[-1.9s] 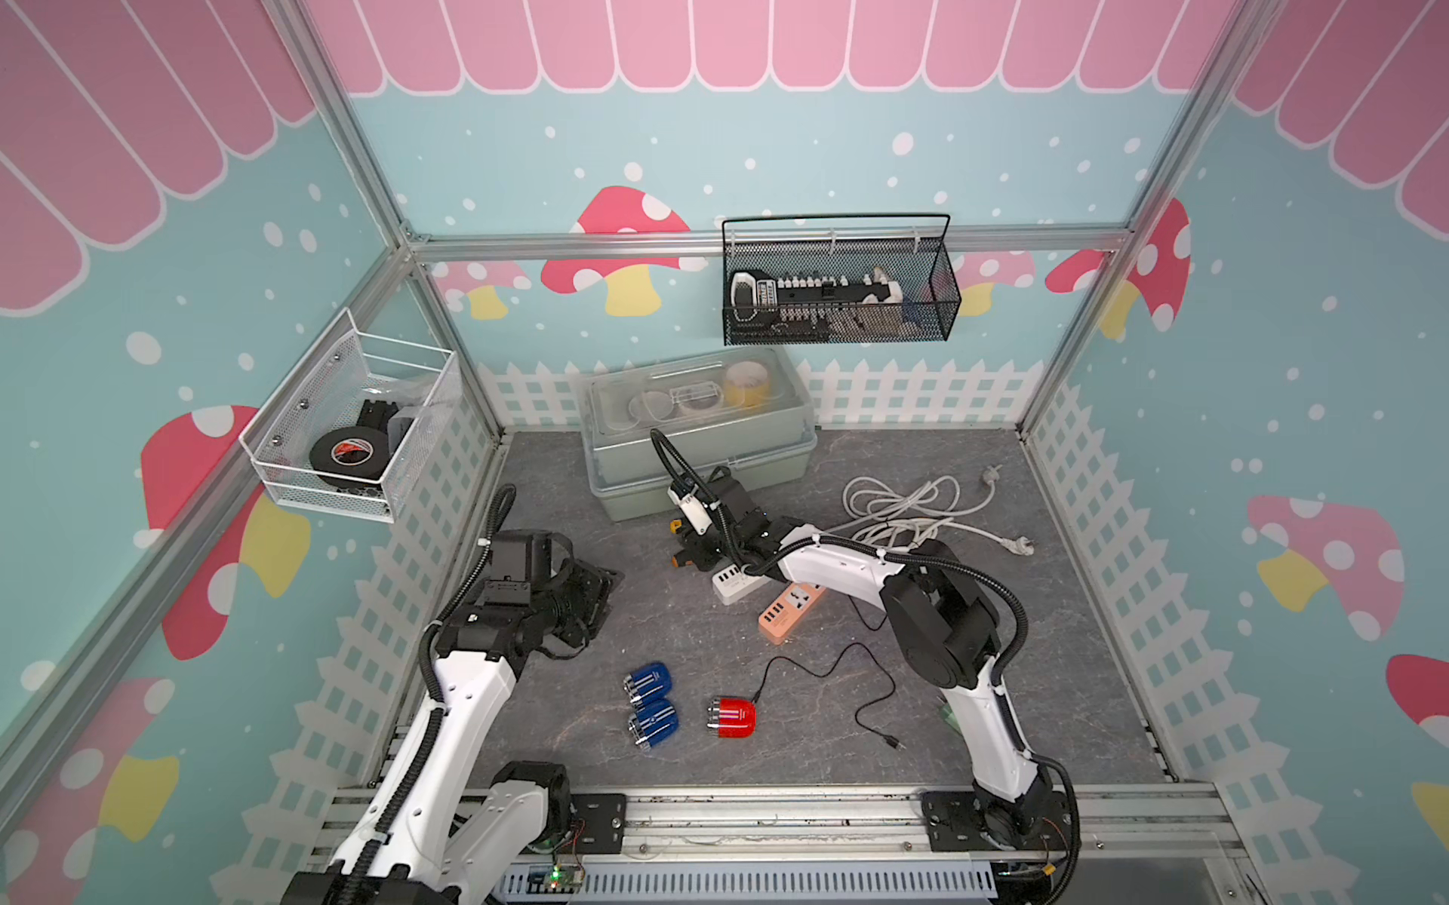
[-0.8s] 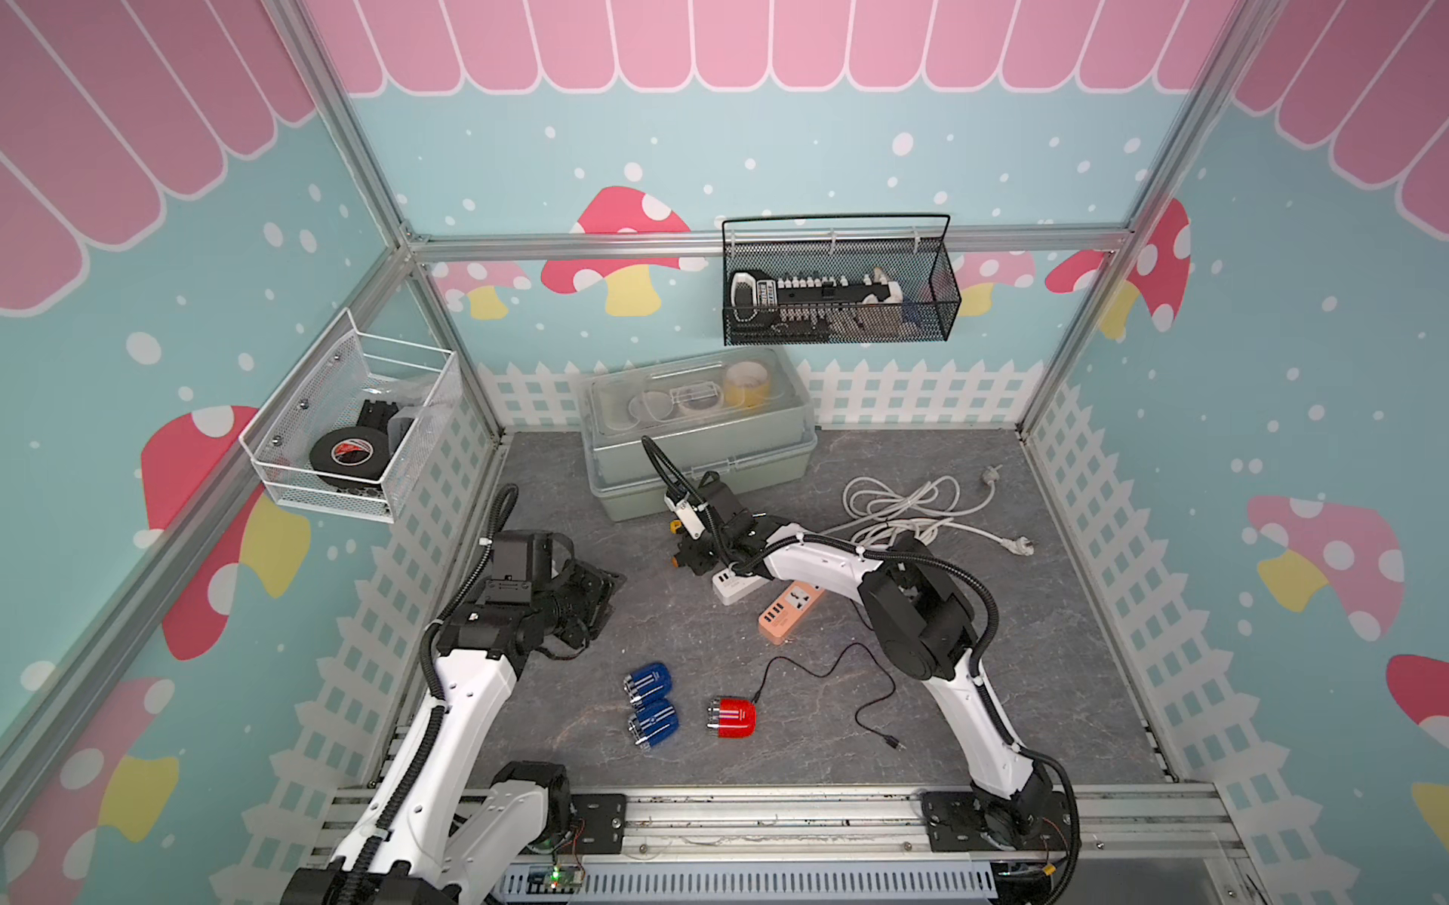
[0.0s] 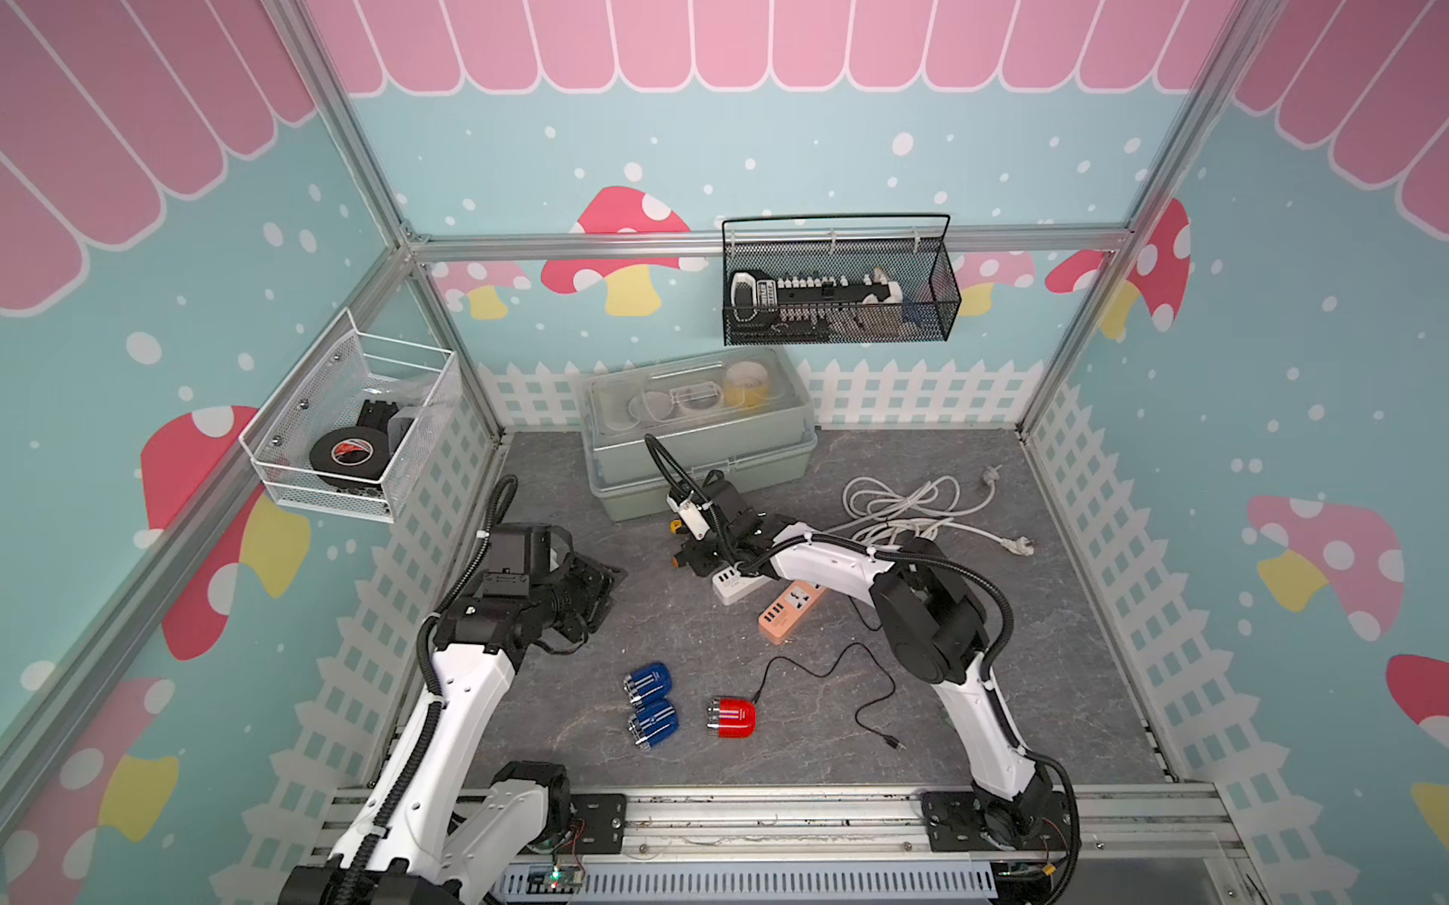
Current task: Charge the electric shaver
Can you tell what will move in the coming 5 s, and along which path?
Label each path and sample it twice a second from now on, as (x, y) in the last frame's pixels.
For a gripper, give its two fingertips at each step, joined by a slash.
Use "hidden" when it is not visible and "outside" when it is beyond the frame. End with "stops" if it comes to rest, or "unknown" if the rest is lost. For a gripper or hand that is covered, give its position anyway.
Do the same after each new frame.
robot's left gripper: (615, 597)/(625, 573) (654, 581)/(664, 557) (703, 583)/(714, 561) (717, 578)/(725, 562) (723, 581)/(730, 567) (728, 572)/(732, 565) (728, 570)/(729, 568) (728, 573)/(728, 572) (728, 573)/(728, 573) (716, 552)/(716, 552) (719, 511)/(719, 510)
robot's right gripper: (689, 542)/(689, 542) (721, 537)/(721, 537) (731, 571)/(731, 571) (730, 576)/(731, 576) (731, 575)/(731, 575) (731, 571)/(731, 571) (730, 571)/(731, 571) (729, 572)/(732, 571) (729, 570)/(734, 569) (750, 527)/(759, 533) (747, 508)/(752, 539)

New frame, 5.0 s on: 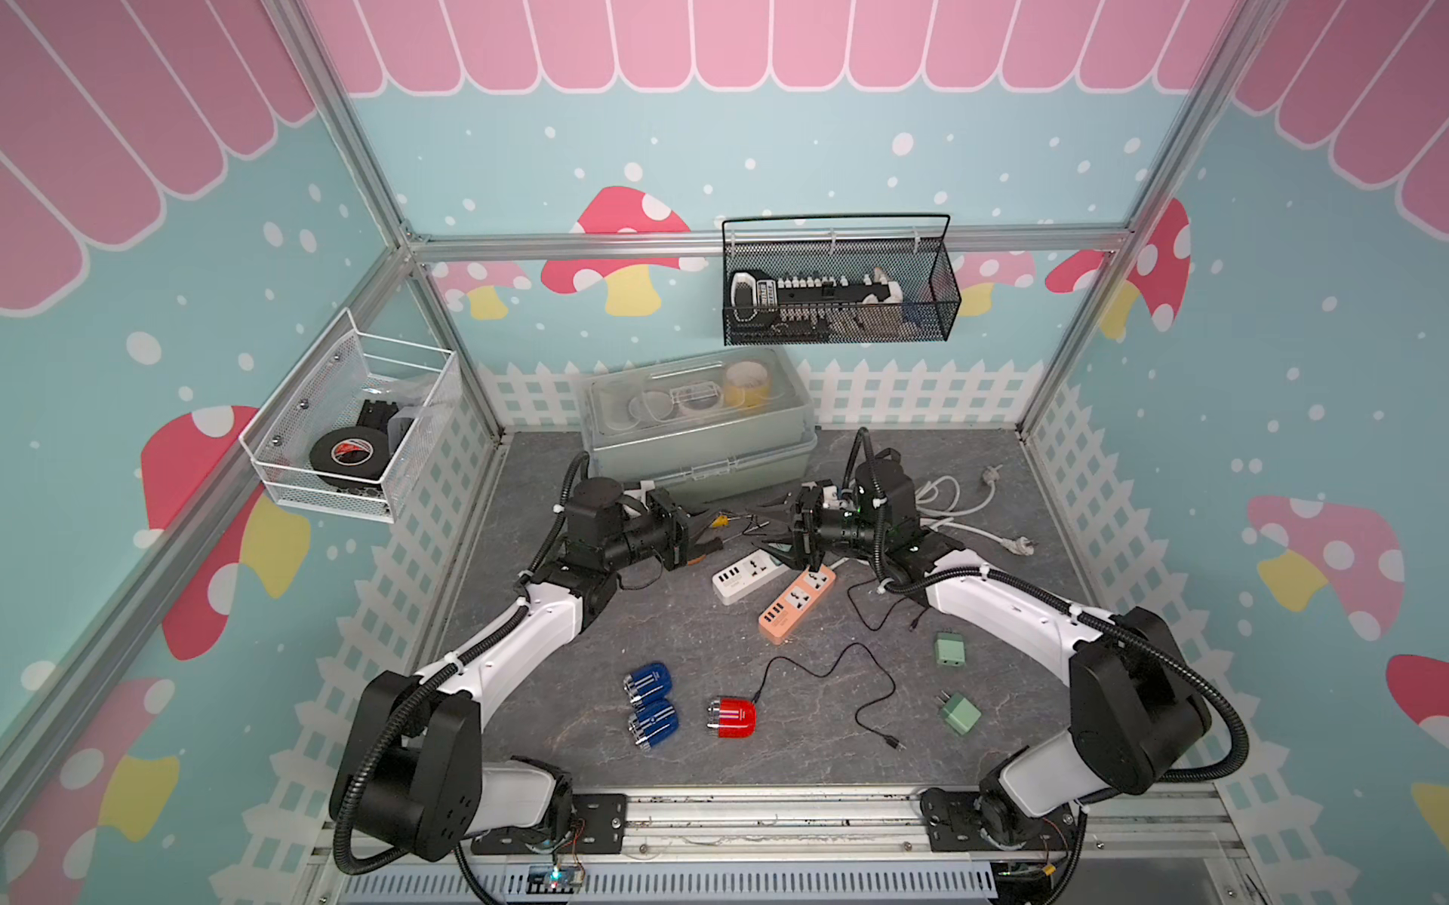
robot's left gripper: (719, 511)/(719, 510) (721, 511)/(721, 511) (721, 513)/(721, 512) (721, 514)/(721, 514) (721, 526)/(721, 512) (730, 519)/(730, 512) (737, 509)/(737, 508) (731, 509)/(731, 508) (738, 526)/(738, 525) stops
robot's right gripper: (747, 508)/(752, 539) (727, 491)/(725, 514) (731, 494)/(729, 517) (727, 504)/(727, 511) (734, 503)/(734, 504) (737, 500)/(737, 500) (738, 500)/(738, 500) (742, 497)/(741, 516) (743, 512)/(744, 537) stops

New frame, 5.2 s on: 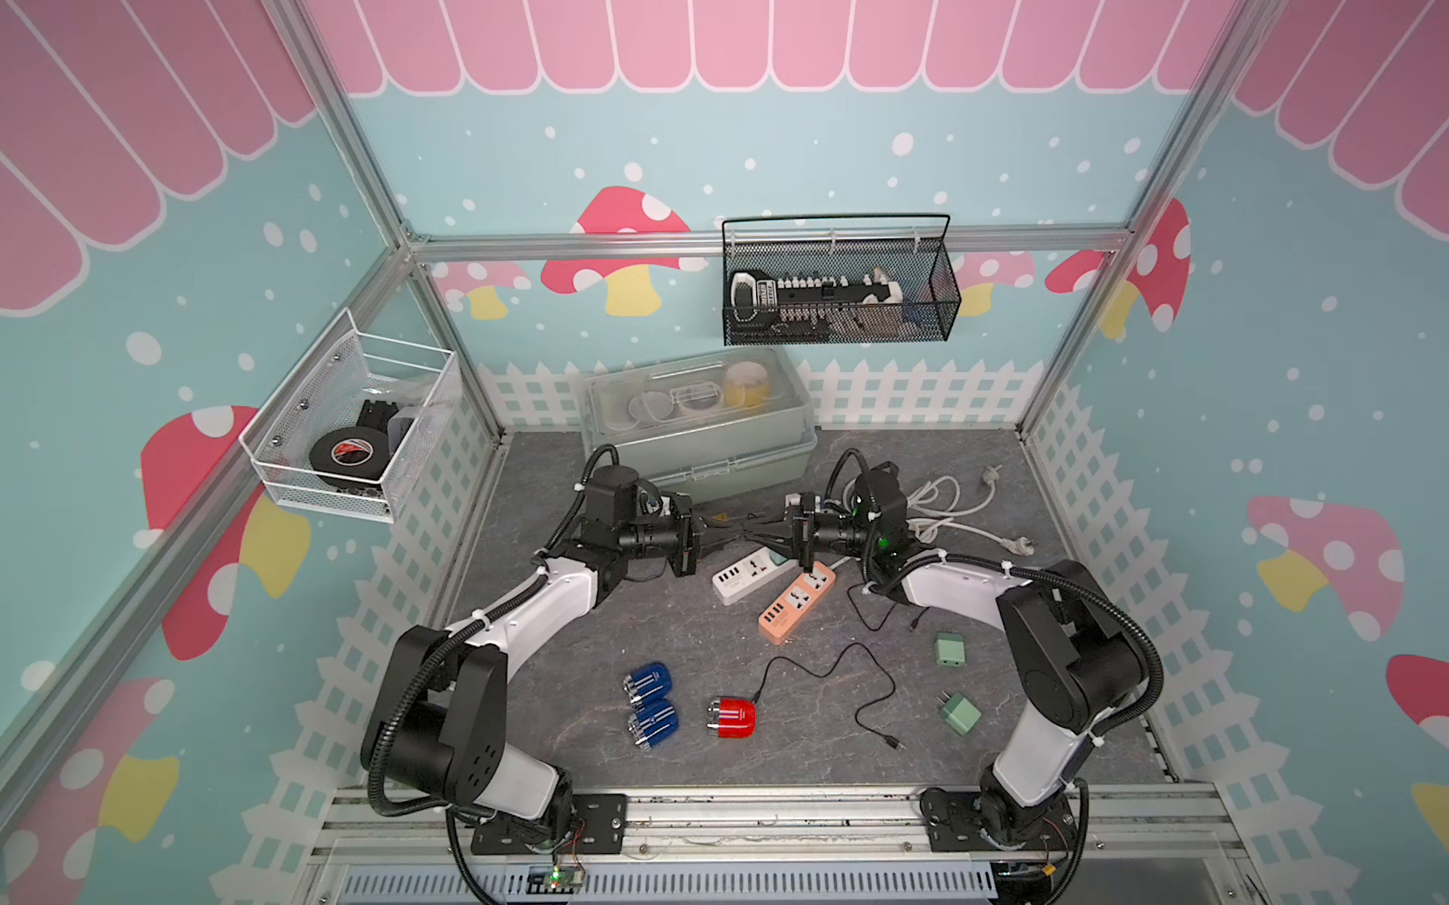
robot's left gripper: (741, 532)/(741, 532) (742, 529)/(742, 529) (740, 536)/(742, 518) (688, 578)/(691, 555) (640, 677)/(638, 644) (648, 693)/(649, 658) (653, 684)/(653, 651) (645, 682)/(642, 641) (652, 675)/(655, 636) stops
robot's right gripper: (745, 525)/(745, 533) (743, 523)/(743, 524) (746, 531)/(746, 532) (756, 513)/(756, 513) (770, 513)/(770, 514) (772, 518)/(772, 519) (772, 520)/(773, 520) (773, 521)/(773, 521) (773, 523)/(773, 523) (774, 532)/(774, 532) (776, 535)/(776, 536)

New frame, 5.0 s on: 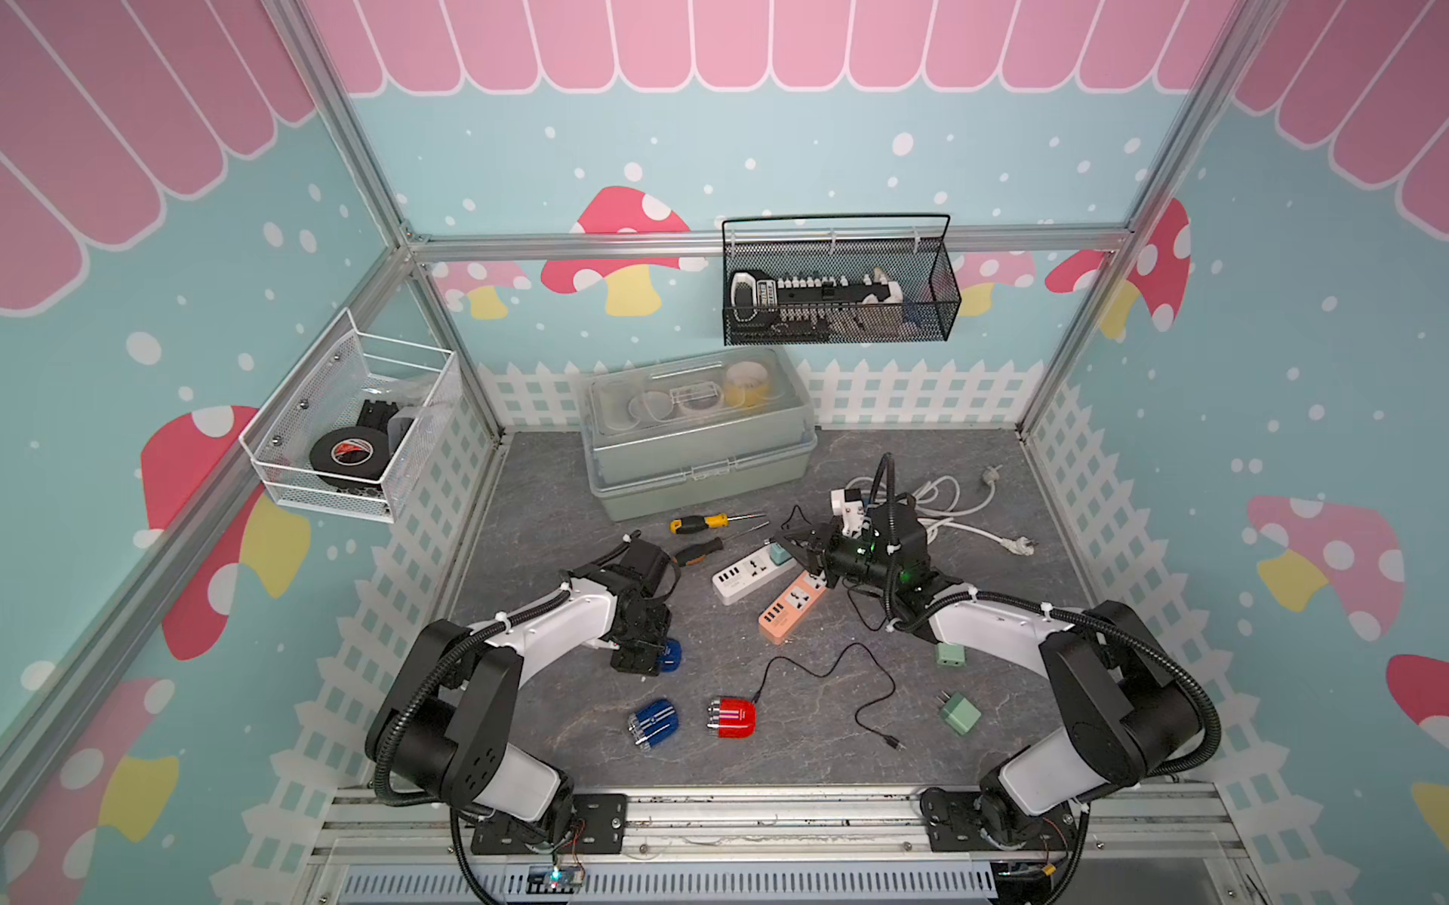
blue electric shaver: (659, 656) (659, 655) (659, 654) (659, 654) (669, 640) (709, 570) (724, 543) stops
robot's left gripper: (655, 671)/(662, 641) (654, 669)/(663, 640) (654, 670)/(664, 641) (654, 672)/(664, 641) (661, 658)/(670, 628) (713, 588)/(713, 556) (734, 558)/(731, 525) stops

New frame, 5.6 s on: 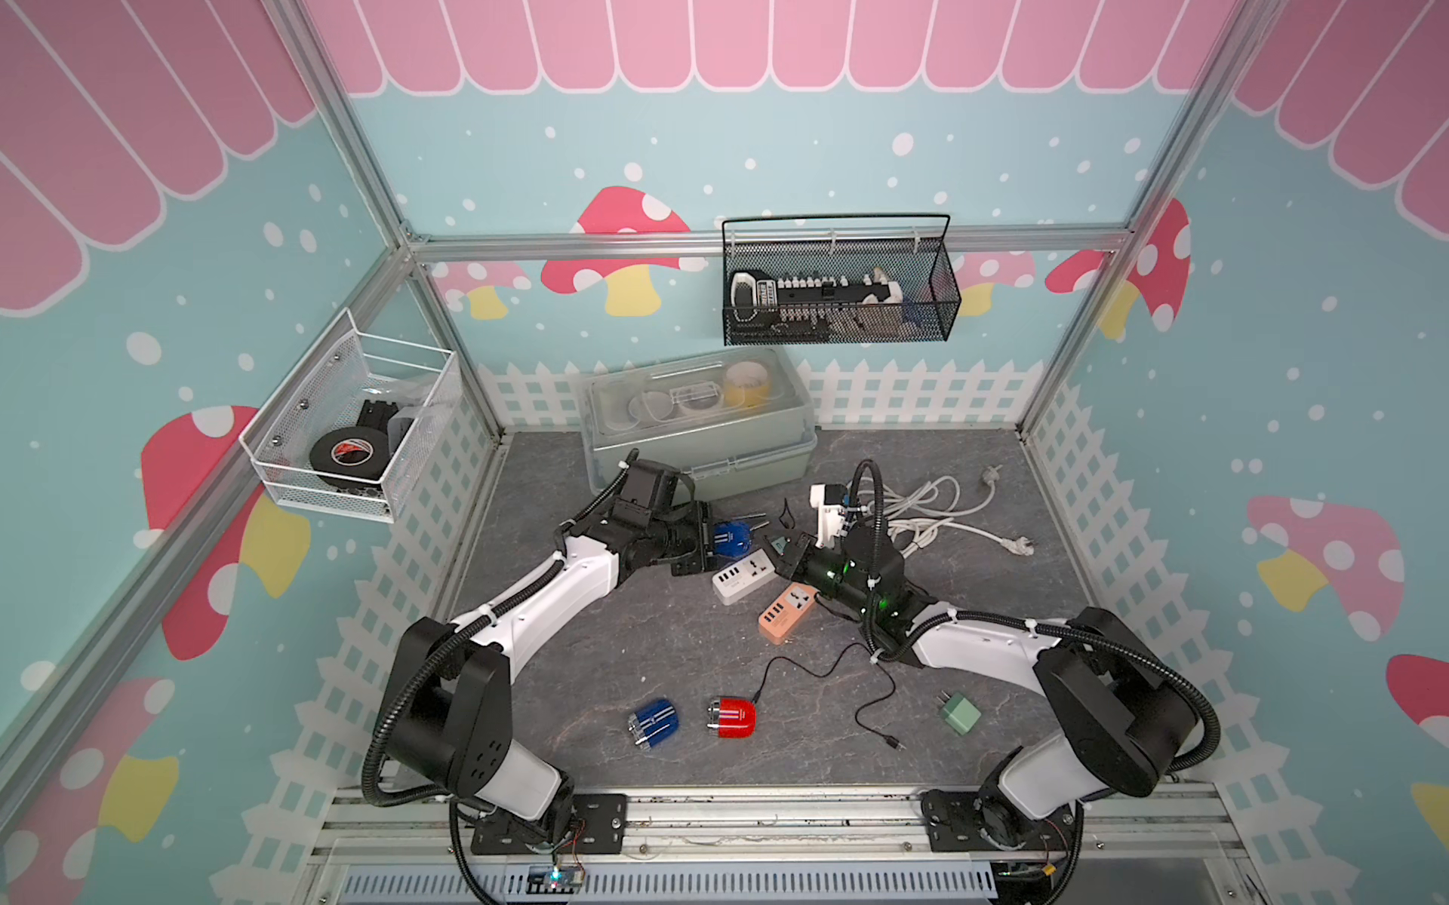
blue electric shaver: (727, 541) (727, 541) (724, 538) (721, 533) (714, 530) (675, 542) (641, 565) stops
black charging cable: (833, 570) (833, 570) (832, 570) (828, 568) (827, 564) (817, 558) stops
robot's left gripper: (734, 556)/(731, 524) (735, 558)/(732, 527) (734, 554)/(731, 523) (733, 545)/(729, 513) (728, 542)/(723, 510) (697, 547)/(691, 516) (642, 581)/(636, 552) (639, 567)/(632, 540) (643, 589)/(639, 562) (643, 595)/(639, 561) (639, 576)/(640, 531)
robot's right gripper: (756, 533)/(757, 533) (755, 533)/(756, 533) (753, 530)/(753, 530) (747, 523)/(747, 523) (742, 532)/(760, 540) (797, 521)/(822, 535) (803, 530)/(829, 542) (801, 532)/(826, 544) (804, 529)/(830, 540) (816, 532)/(845, 544) (868, 579)/(898, 591)

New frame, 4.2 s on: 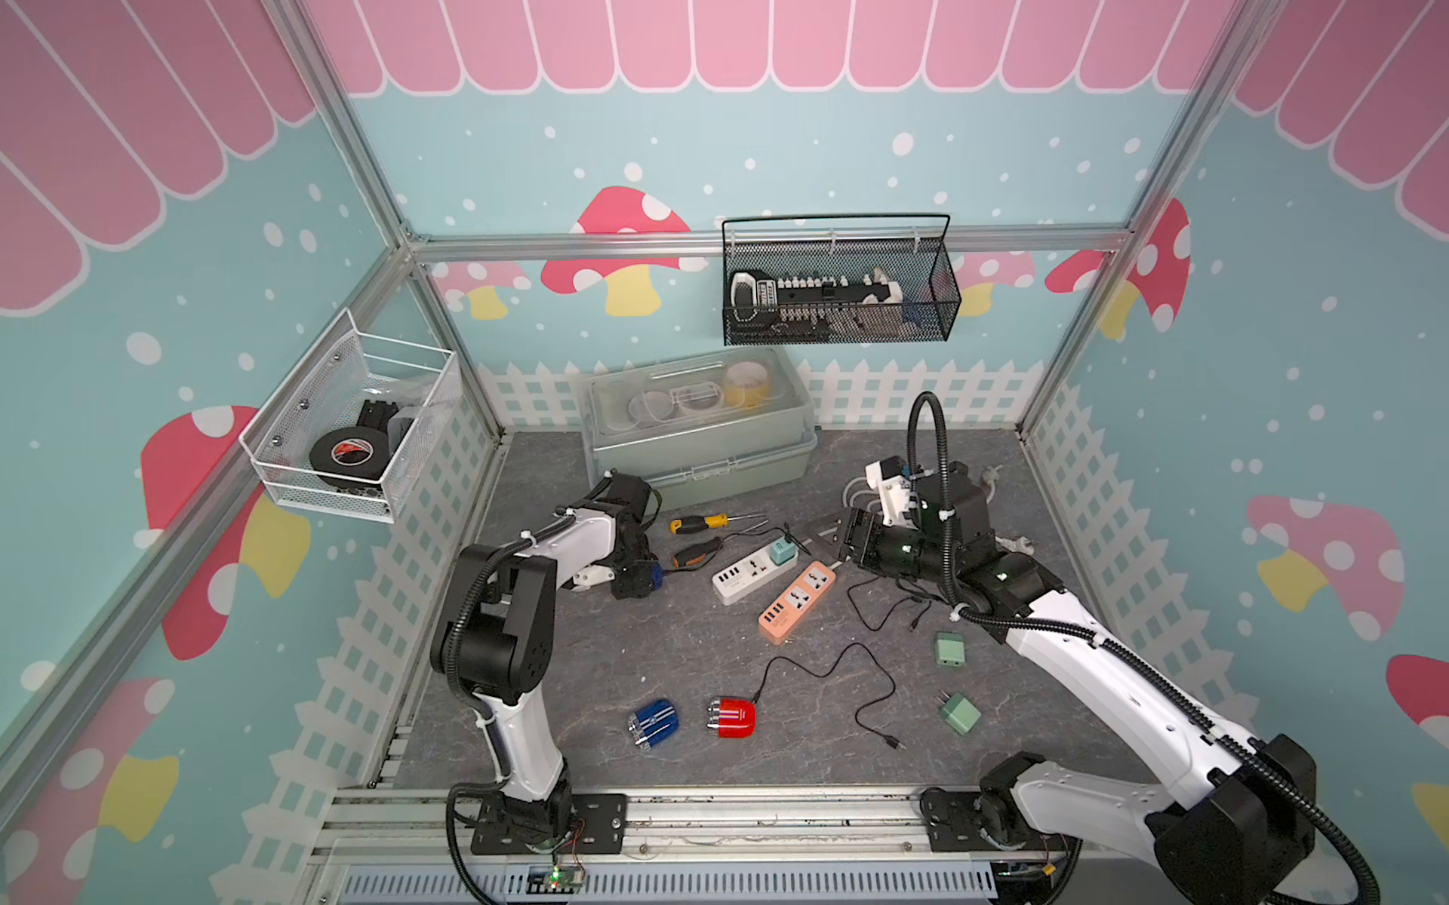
robot's left gripper: (644, 592)/(639, 566) (641, 590)/(637, 550) (639, 581)/(650, 536) (663, 589)/(692, 563) (689, 569)/(717, 558) (692, 569)/(718, 559) (693, 568)/(718, 559) (694, 565)/(717, 556) stops
robot's right gripper: (806, 527)/(832, 539) (835, 540)/(865, 553) (890, 635)/(921, 644) (912, 631)/(933, 642) (918, 612)/(933, 620) (911, 608)/(923, 614) (914, 613)/(925, 618) (915, 593)/(929, 602) (909, 579)/(917, 603) (909, 585)/(913, 606) (911, 587)/(911, 588)

